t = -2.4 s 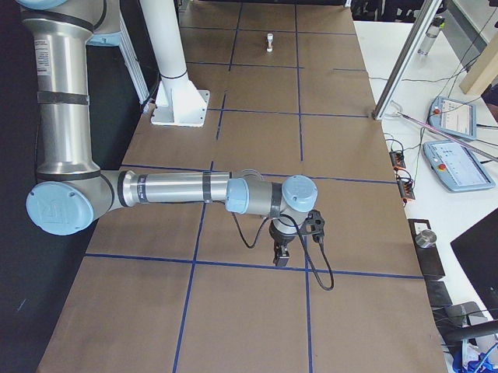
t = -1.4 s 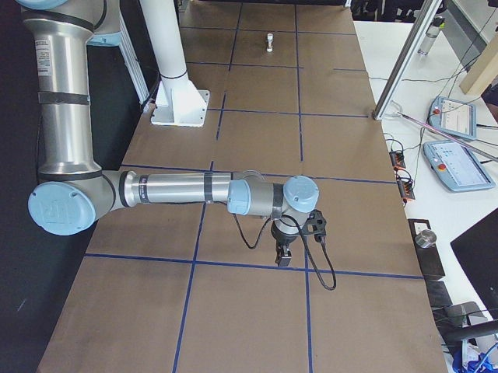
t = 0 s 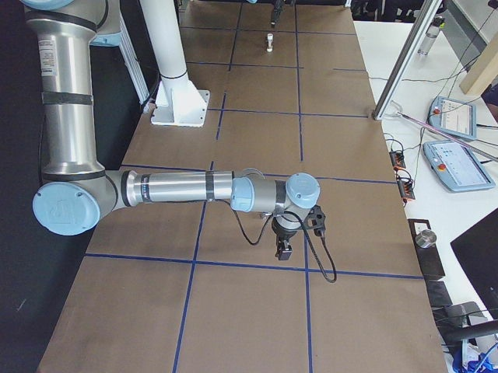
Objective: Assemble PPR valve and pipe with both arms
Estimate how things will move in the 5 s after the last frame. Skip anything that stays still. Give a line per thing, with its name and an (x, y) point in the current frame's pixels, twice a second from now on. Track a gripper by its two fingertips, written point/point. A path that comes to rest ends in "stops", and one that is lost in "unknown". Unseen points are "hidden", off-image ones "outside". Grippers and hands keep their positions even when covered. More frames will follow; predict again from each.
white PPR valve: (270, 43) (270, 43) (270, 43) (270, 43) (270, 43) (270, 43) (270, 46) (270, 58) (269, 70) (271, 83) (273, 95)
robot's left gripper: (274, 25)/(270, 31) (271, 30)/(268, 38) (270, 34)/(266, 41) (269, 36)/(265, 43) (269, 38)/(265, 44) (268, 40)/(266, 44) (268, 39)/(266, 43) (274, 40)/(272, 44) (269, 60)/(269, 63) (269, 81)/(269, 86) (273, 93)/(273, 98)

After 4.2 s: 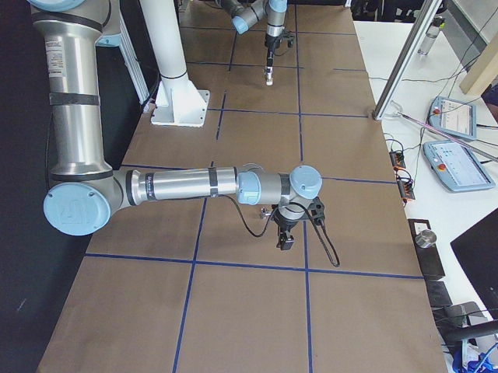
white PPR valve: (269, 76) (272, 89) (275, 101) (273, 103) (271, 104) stops
robot's left gripper: (267, 70)/(267, 74) (271, 89)/(271, 94) (272, 96)/(273, 101) (268, 99)/(269, 104) (267, 99)/(268, 104) (267, 99)/(268, 104) (265, 100)/(266, 106) (265, 101)/(265, 106) (264, 99)/(265, 106) (264, 94)/(265, 103) (265, 82)/(267, 90)
robot's right gripper: (274, 221)/(279, 245) (274, 221)/(279, 245) (273, 221)/(279, 245) (273, 221)/(279, 245) (273, 221)/(279, 245) (275, 220)/(280, 244) (275, 219)/(281, 243) (276, 219)/(281, 243) (276, 219)/(282, 242) (278, 214)/(284, 238) (281, 198)/(285, 221)

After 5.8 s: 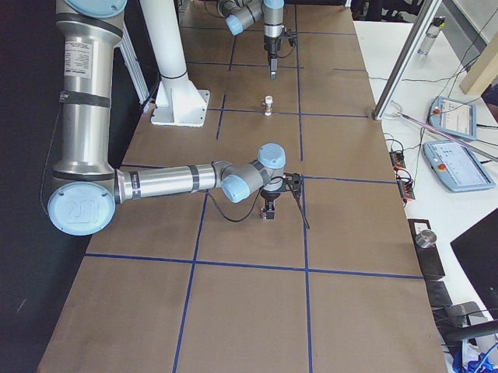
small metal pipe fitting: (265, 213) (265, 213) (265, 213) (266, 212) (266, 210) (267, 199) (269, 162) (270, 125) (271, 95) stops
robot's right gripper: (269, 197)/(270, 217) (266, 201)/(266, 221) (265, 202)/(265, 221) (264, 204)/(264, 220) (264, 208)/(264, 218) (266, 200)/(267, 206) (282, 160)/(281, 166) (280, 112)/(277, 117) (273, 91)/(271, 96) stops

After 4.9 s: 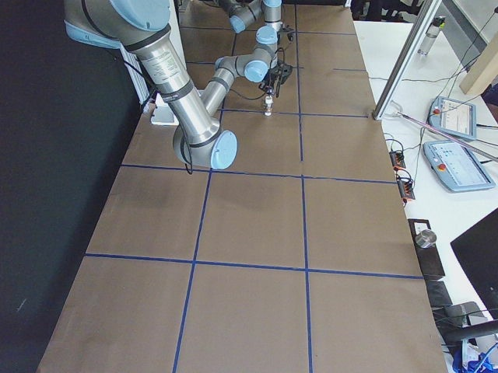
robot's left gripper: (270, 68)/(272, 74) (270, 67)/(272, 73) (270, 67)/(272, 73) (270, 67)/(272, 73) (270, 67)/(272, 73) (270, 67)/(272, 73) (270, 67)/(272, 73) (270, 67)/(272, 73) (271, 66)/(272, 72) (272, 62)/(273, 68) (275, 51)/(274, 58)
robot's right gripper: (271, 89)/(268, 94) (270, 90)/(267, 94) (270, 91)/(267, 95) (269, 92)/(266, 96) (269, 92)/(266, 96) (269, 92)/(266, 96) (269, 94)/(266, 98) (271, 91)/(264, 99) (273, 85)/(265, 97) (279, 95)/(270, 110) (285, 129)/(281, 146)

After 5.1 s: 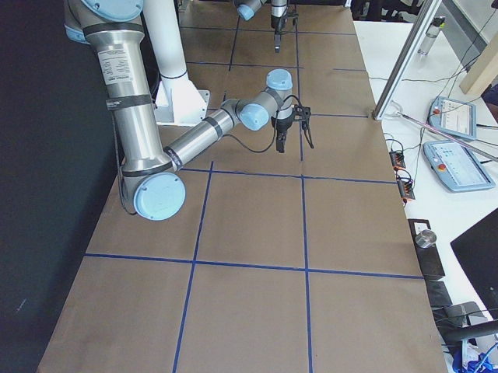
robot's left gripper: (276, 48)/(275, 55) (278, 26)/(274, 32) (275, 3)/(269, 9) outside/(263, 1) outside/(263, 2) outside/(266, 2) outside/(267, 2) stops
robot's right gripper: (284, 136)/(282, 153) (279, 173)/(279, 194) (274, 224)/(276, 249) (270, 238)/(272, 266) (266, 232)/(267, 259) (260, 228)/(263, 255) (262, 224)/(265, 251) (262, 227)/(265, 254) (266, 226)/(271, 252) stops

